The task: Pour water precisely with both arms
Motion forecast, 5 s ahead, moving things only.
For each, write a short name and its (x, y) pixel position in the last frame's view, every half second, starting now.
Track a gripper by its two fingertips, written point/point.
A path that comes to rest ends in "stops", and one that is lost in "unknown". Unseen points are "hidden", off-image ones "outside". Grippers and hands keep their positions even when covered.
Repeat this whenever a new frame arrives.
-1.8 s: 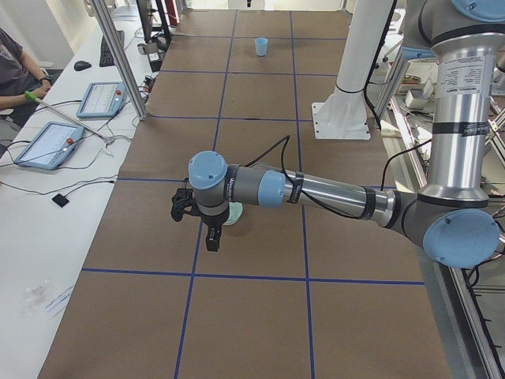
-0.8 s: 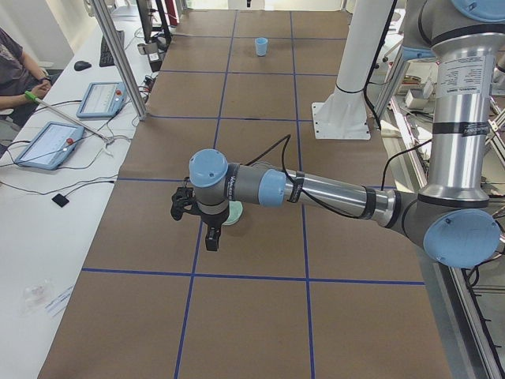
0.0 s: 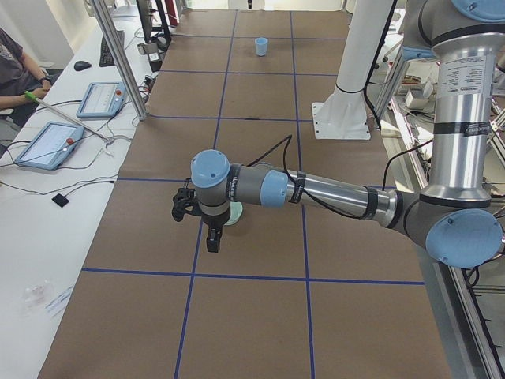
robot's left gripper: (216, 248)/(221, 221) (216, 247)/(221, 220) (216, 247)/(221, 220) (216, 247)/(221, 220) (216, 247)/(222, 221) (221, 236)/(226, 212) (220, 232)/(225, 210) (221, 231)/(225, 211) (223, 228)/(225, 218) (221, 209)/(221, 208) (219, 159)/(219, 158)
robot's right gripper: (250, 7)/(249, 1) (251, 8)/(250, 2) (251, 9)/(250, 4) (253, 15)/(251, 10) (255, 22)/(253, 16) stops

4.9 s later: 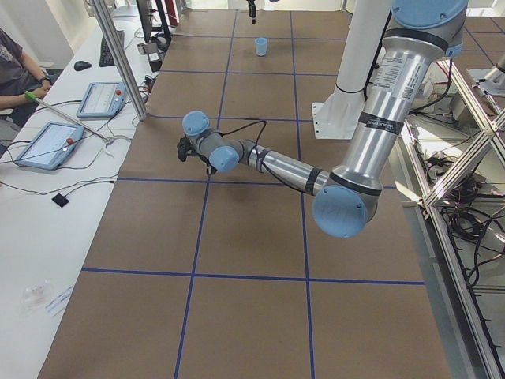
robot's left gripper: (217, 169)/(217, 168) (235, 131)/(235, 131) (246, 120)/(246, 120) (248, 118)/(248, 118) (250, 119)/(250, 116) (245, 115)/(246, 106) (240, 110)/(240, 99) (239, 112)/(239, 101) stops
robot's right gripper: (254, 22)/(252, 15) (254, 22)/(252, 15) (255, 22)/(253, 15) (255, 22)/(253, 16) (255, 22)/(253, 16) (254, 22)/(252, 16) (254, 23)/(250, 17) (263, 26)/(257, 22) (274, 26)/(265, 24) (274, 29)/(265, 26) (271, 33)/(261, 29)

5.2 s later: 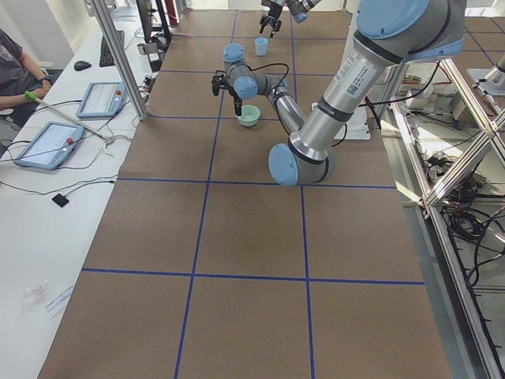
robot's right gripper: (270, 36)/(261, 32) (271, 39)/(261, 35) (271, 40)/(261, 36) (271, 41)/(261, 37) (272, 42)/(263, 38) (271, 44)/(261, 39) (269, 46)/(259, 41) (268, 47)/(258, 42) stops

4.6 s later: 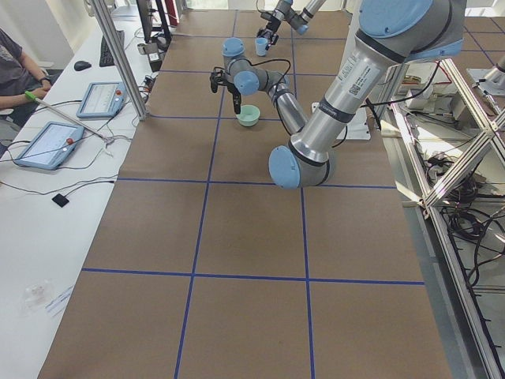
light blue cup: (261, 47) (260, 47) (259, 48) (257, 53) (254, 62) (252, 72) (251, 79) (254, 85) (255, 89) stops
robot's left gripper: (238, 114)/(238, 102) (238, 114)/(238, 102) (237, 113)/(237, 101) (230, 113)/(230, 100) (222, 123)/(223, 110) (215, 141)/(217, 127) (210, 157)/(213, 143) (208, 165)/(212, 151) stops
robot's right gripper: (266, 48)/(257, 44) (265, 48)/(257, 44) (264, 48)/(257, 45) (255, 53)/(249, 49) (243, 59)/(236, 54) (247, 71)/(240, 65) (254, 89)/(247, 81) (258, 94)/(250, 85) stops

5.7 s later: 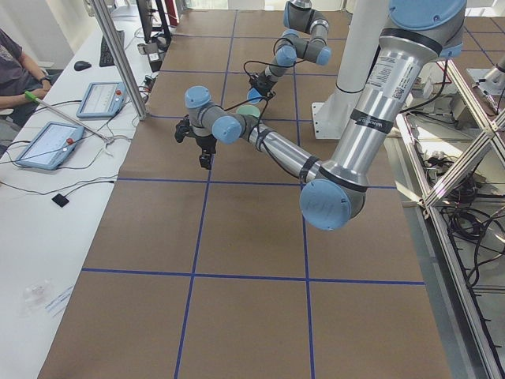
light blue cup: (255, 95) (255, 96) (254, 96) (253, 96) (252, 96) (251, 96) (251, 96) (250, 85) (249, 72) (248, 59) (248, 45)
robot's right gripper: (260, 99)/(251, 90) (260, 100)/(251, 91) (260, 100)/(250, 91) (259, 98)/(249, 90) (258, 98)/(248, 90) (257, 98)/(247, 90) (257, 97)/(246, 89) (255, 99)/(246, 90) (253, 88)/(245, 78) (252, 67)/(245, 59) (252, 52)/(247, 44)

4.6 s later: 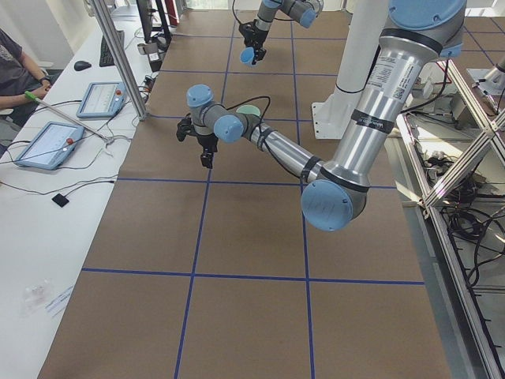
light blue cup: (248, 56) (248, 42) (247, 41) (247, 41) (246, 44) (245, 46) stops
robot's right gripper: (253, 63)/(246, 55) (252, 48)/(247, 40) (252, 45)/(249, 40) (247, 42)/(245, 38) (245, 43)/(244, 38) (246, 47)/(244, 42) (246, 50)/(244, 45) (247, 51)/(244, 46) (249, 50)/(246, 44) (257, 45)/(254, 39) (263, 40)/(260, 35)

